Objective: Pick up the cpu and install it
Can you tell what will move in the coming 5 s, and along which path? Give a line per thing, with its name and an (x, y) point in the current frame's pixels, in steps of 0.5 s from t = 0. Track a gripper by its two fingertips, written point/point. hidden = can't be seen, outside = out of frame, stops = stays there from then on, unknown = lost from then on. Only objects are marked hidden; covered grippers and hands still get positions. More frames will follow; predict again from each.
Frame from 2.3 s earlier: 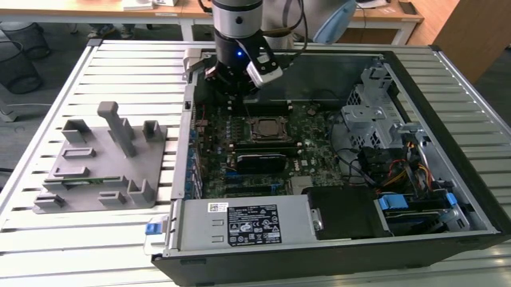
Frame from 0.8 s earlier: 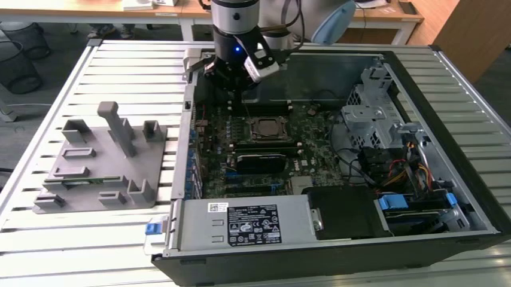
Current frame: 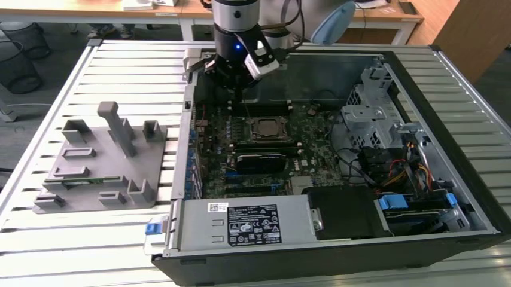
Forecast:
metal CPU socket lever: (247, 110) (248, 110) (251, 109) (257, 111) (263, 112) stops
gripper: (238, 105)/(237, 105) (240, 105)/(240, 105) (246, 105)/(245, 105) (253, 105)/(253, 105) (256, 102)/(255, 102) (257, 102)/(256, 102) (258, 104)/(258, 104) (260, 106)/(260, 106) (261, 108)/(261, 108) stops

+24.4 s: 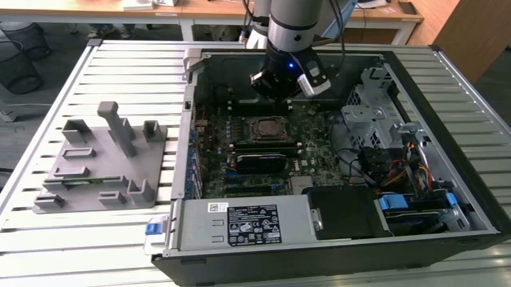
gripper: (275, 112)/(275, 112) (275, 112)/(275, 112) (276, 114)/(275, 114) (276, 116)/(276, 116) (276, 118)/(276, 118) (277, 122)/(277, 122) (278, 126)/(277, 126) stops

